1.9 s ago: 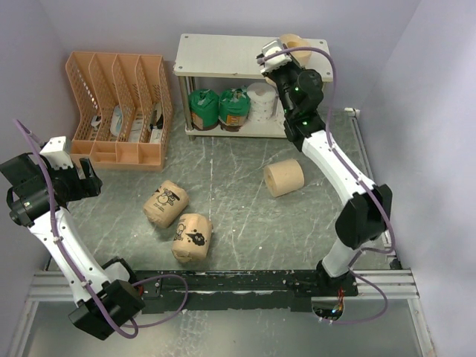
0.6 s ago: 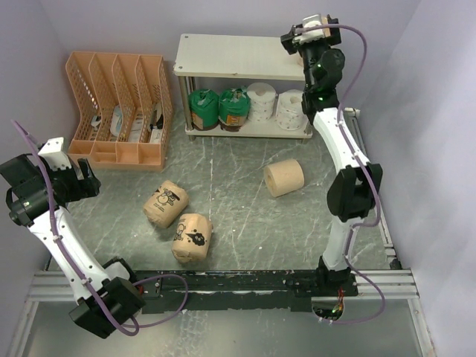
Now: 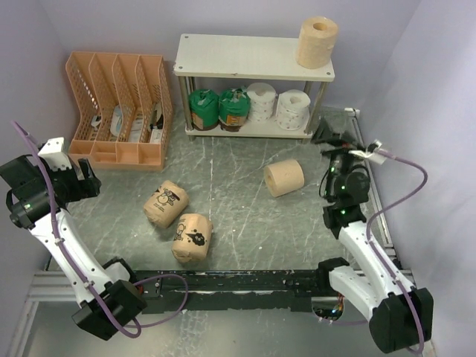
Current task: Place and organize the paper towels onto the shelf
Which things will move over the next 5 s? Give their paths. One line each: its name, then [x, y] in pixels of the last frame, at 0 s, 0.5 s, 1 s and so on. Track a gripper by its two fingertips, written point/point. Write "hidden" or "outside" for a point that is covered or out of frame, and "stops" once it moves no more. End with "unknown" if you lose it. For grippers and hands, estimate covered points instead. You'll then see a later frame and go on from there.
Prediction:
plain tan paper roll: [284, 178] [284, 178] [281, 176] [280, 159] [283, 81] [267, 48] [284, 40] [288, 43] stops
robot's right gripper: [323, 117]/[345, 129] [298, 172]/[316, 186] [288, 171]/[299, 180] [292, 165]/[293, 166] [293, 64]/[295, 63] [260, 43]/[262, 42] [279, 33]/[282, 32] [253, 45]/[283, 32] [223, 158]/[242, 148] [205, 199]/[216, 191] [188, 214]/[197, 205]

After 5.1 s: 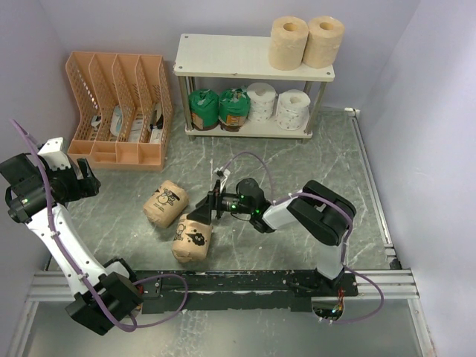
roll wrapped in printed brown paper: [192, 237] [192, 238] [191, 230] [199, 154] [250, 45] [259, 36] [256, 36] stops
robot's right gripper: [187, 216]/[195, 206] [185, 223]/[190, 216] [186, 225]/[186, 224] [191, 133]/[192, 131] [234, 38]/[236, 37] [243, 28]/[244, 27] [239, 32]/[247, 25] [227, 43]/[257, 25] [201, 151]/[226, 141] [177, 180]/[193, 176] [170, 188]/[180, 185]

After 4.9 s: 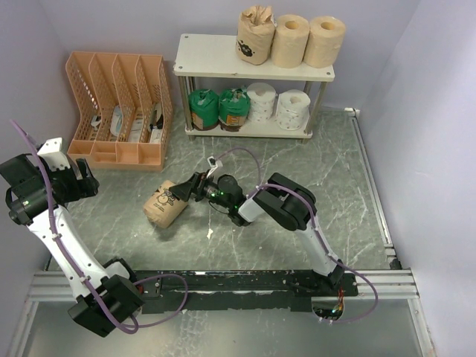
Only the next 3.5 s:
roll wrapped in printed brown paper: [166, 204] [162, 205] [159, 167] [187, 115] [197, 59] [217, 41] [221, 33] [210, 32]
robot's right gripper: [170, 188]/[182, 185] [168, 192]/[169, 191] [158, 157]/[158, 156] [179, 100]/[180, 99] [175, 43]/[176, 42] [217, 20]/[218, 20] [208, 31]/[216, 26] [199, 27]/[231, 12]

